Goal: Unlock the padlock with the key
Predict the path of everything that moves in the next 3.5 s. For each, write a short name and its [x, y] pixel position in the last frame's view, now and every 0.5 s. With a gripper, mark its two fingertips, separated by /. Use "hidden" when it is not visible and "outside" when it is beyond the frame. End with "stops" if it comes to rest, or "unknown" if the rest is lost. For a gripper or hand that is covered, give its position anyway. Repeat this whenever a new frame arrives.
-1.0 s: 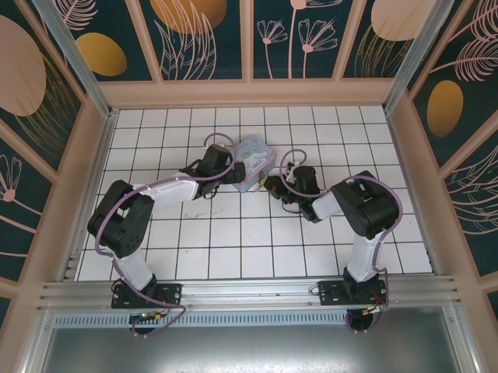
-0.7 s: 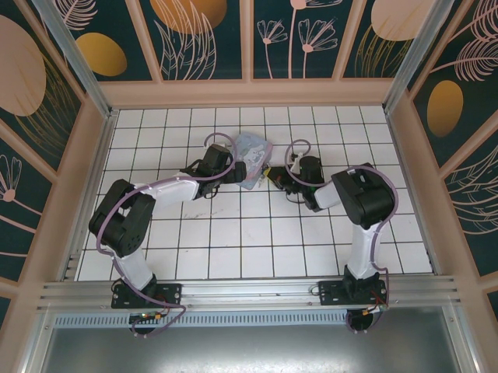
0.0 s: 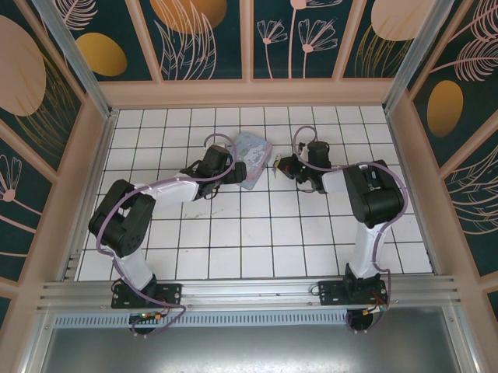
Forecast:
small teal padlock: [277, 162] [277, 166] [260, 199] [254, 218] stops
small metal keys: [275, 172] [273, 176] [259, 207] [253, 227] stops
robot's left gripper: [214, 172]/[239, 170] [214, 172]/[238, 170] [208, 164]/[235, 162] [198, 167]/[225, 163] [177, 171]/[205, 165] [139, 157]/[171, 148] [126, 182]/[155, 173] [125, 177]/[153, 168]
robot's right gripper: [277, 165]/[277, 165] [277, 170]/[277, 170] [262, 201]/[263, 201] [258, 220]/[262, 223] [280, 177]/[298, 187] [326, 147]/[349, 162] [352, 161]/[378, 174] [340, 173]/[366, 180]

